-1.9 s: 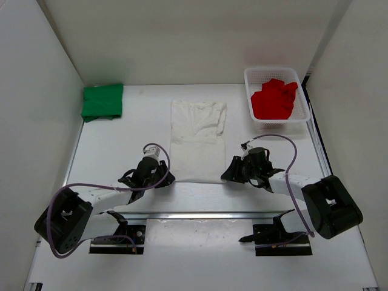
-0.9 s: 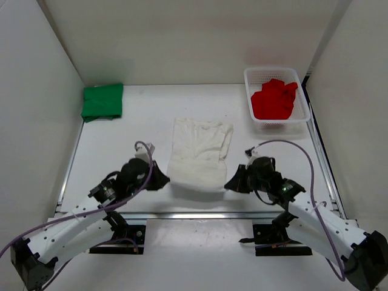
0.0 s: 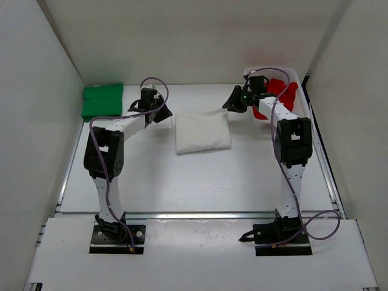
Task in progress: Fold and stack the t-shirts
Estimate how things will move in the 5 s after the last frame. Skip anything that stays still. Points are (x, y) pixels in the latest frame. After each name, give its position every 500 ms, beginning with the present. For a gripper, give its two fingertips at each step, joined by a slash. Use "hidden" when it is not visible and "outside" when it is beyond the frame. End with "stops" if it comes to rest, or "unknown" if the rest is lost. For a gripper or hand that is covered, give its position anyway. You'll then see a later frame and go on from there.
white t-shirt: (202, 132) (203, 132) (204, 138) (204, 143) (204, 148) (204, 148) (207, 148) (197, 129) (124, 107) (107, 106) (105, 106)
robot's left gripper: (166, 116)/(171, 113) (186, 134)/(190, 133) (177, 168)/(179, 167) (172, 146)/(179, 144) (180, 135)/(185, 132) (166, 132)/(178, 127) (178, 146)/(185, 143) (187, 122)/(188, 121) (105, 93)/(108, 87) (104, 130)/(108, 113) (173, 126)/(189, 121)
robot's right gripper: (224, 106)/(227, 108) (215, 128)/(215, 128) (218, 160)/(218, 160) (223, 137)/(223, 137) (223, 134)/(223, 134) (210, 124)/(217, 126) (205, 139)/(211, 140) (216, 153)/(222, 153) (213, 164)/(219, 165) (198, 177)/(206, 176) (220, 155)/(220, 155)

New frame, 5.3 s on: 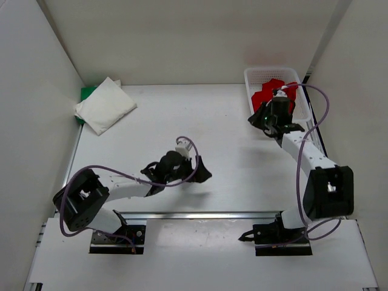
red t-shirt: (274, 101) (274, 101) (274, 101) (267, 90) (210, 109) (195, 148) (201, 161) (202, 160) (201, 158) (197, 152) (192, 162)
robot's left gripper: (196, 171)/(211, 174) (190, 179)/(199, 181) (188, 179)/(197, 180) (187, 172)/(196, 171) (169, 167)/(177, 164) (146, 167)/(154, 161) (160, 172)/(170, 169) (163, 173)/(169, 171) (148, 151)/(148, 151) (152, 144)/(152, 144) (132, 140)/(140, 136)
robot's right gripper: (250, 119)/(250, 119) (273, 102)/(279, 106) (270, 104)/(270, 104) (274, 67)/(274, 67) (222, 38)/(222, 38) (230, 115)/(231, 117) (212, 145)/(212, 145) (220, 169)/(224, 169) (236, 159)/(236, 159) (233, 151)/(233, 151) (239, 149)/(239, 149)

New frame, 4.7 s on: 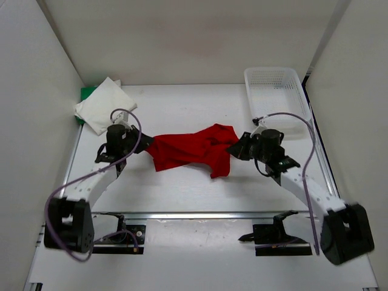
red t-shirt: (194, 149) (191, 172) (188, 170) (186, 149) (185, 129) (189, 110) (196, 137) (196, 137) stops
robot's left gripper: (152, 139)/(152, 139) (135, 160)/(141, 155) (152, 176)/(158, 175) (149, 179)/(156, 177) (153, 146)/(153, 145) (122, 114)/(125, 112) (128, 148)/(135, 141) (144, 179)/(150, 175) (149, 178)/(154, 175) (151, 174)/(152, 174) (133, 155)/(133, 155)
robot's right gripper: (227, 149)/(227, 149) (236, 164)/(236, 164) (233, 163)/(233, 163) (230, 163)/(230, 163) (228, 138)/(228, 138) (239, 120)/(239, 120) (236, 140)/(236, 140) (240, 144)/(240, 144) (236, 145)/(236, 145) (233, 145)/(233, 145) (230, 149)/(230, 149)

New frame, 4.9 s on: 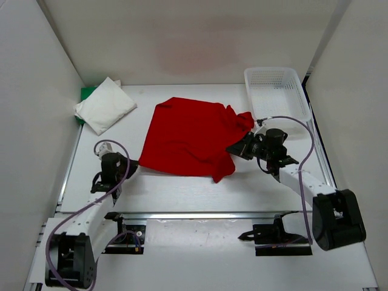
red t-shirt: (193, 138) (195, 142) (196, 144) (196, 144) (196, 144) (207, 129) (206, 125) (190, 127) (185, 55) (180, 124) (184, 134)
robot's left gripper: (137, 162)/(137, 162) (142, 159)/(142, 159) (148, 160)/(148, 160) (148, 161)/(148, 161) (149, 162)/(149, 162) (114, 101)/(114, 101) (100, 87)/(100, 87) (117, 83)/(117, 83) (73, 46)/(73, 46) (112, 145)/(112, 145) (124, 168)/(124, 168)
robot's right gripper: (226, 148)/(226, 148) (243, 160)/(245, 161) (219, 193)/(224, 191) (213, 196)/(219, 193) (218, 191)/(218, 191) (273, 97)/(273, 97) (272, 45)/(272, 45) (243, 56)/(243, 56) (277, 10)/(277, 10) (246, 158)/(246, 158) (247, 181)/(247, 181)

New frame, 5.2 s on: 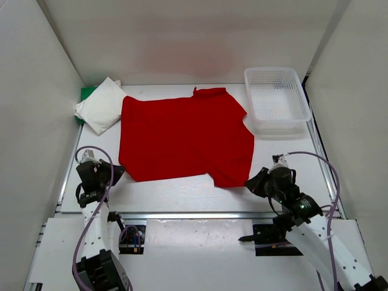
red t-shirt: (185, 138) (185, 131) (186, 126) (186, 124) (186, 127) (188, 133) (190, 140) (192, 145) (193, 146) stops
robot's left gripper: (124, 167)/(124, 167) (118, 149)/(118, 149) (116, 140)/(116, 140) (113, 138)/(115, 133) (124, 169)/(128, 161) (129, 159)/(130, 156) (131, 156)/(131, 156) (126, 176)/(126, 176) (127, 171)/(132, 165) (161, 163)/(165, 162) (161, 162)/(165, 160)
robot's right gripper: (245, 183)/(245, 183) (243, 139)/(243, 139) (243, 113)/(243, 113) (239, 106)/(243, 107) (250, 145)/(253, 147) (249, 144)/(252, 146) (253, 151)/(253, 151) (262, 173)/(262, 173) (258, 168)/(259, 169) (230, 162)/(233, 163) (227, 161)/(230, 162)

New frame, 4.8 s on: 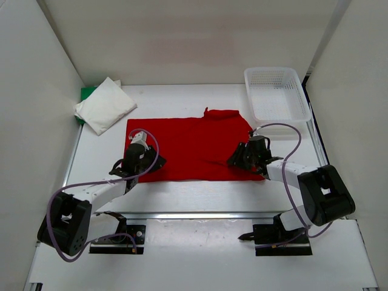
white plastic basket: (276, 97) (276, 97) (276, 97) (276, 97) (278, 97) (281, 97) (284, 98) stops
robot's left gripper: (162, 161)/(166, 160) (161, 164)/(164, 162) (161, 163)/(165, 162) (169, 169)/(173, 168) (166, 161)/(170, 160) (164, 162)/(168, 160) (164, 159)/(168, 158) (162, 156)/(166, 154) (162, 155)/(166, 153) stops
robot's right gripper: (227, 161)/(230, 162) (227, 162)/(230, 163) (221, 153)/(222, 154) (219, 145)/(220, 146) (231, 105)/(232, 105) (242, 105)/(246, 106) (226, 104)/(233, 105) (220, 109)/(228, 111) (220, 109)/(223, 109) (221, 123)/(227, 124) (225, 105)/(225, 105)

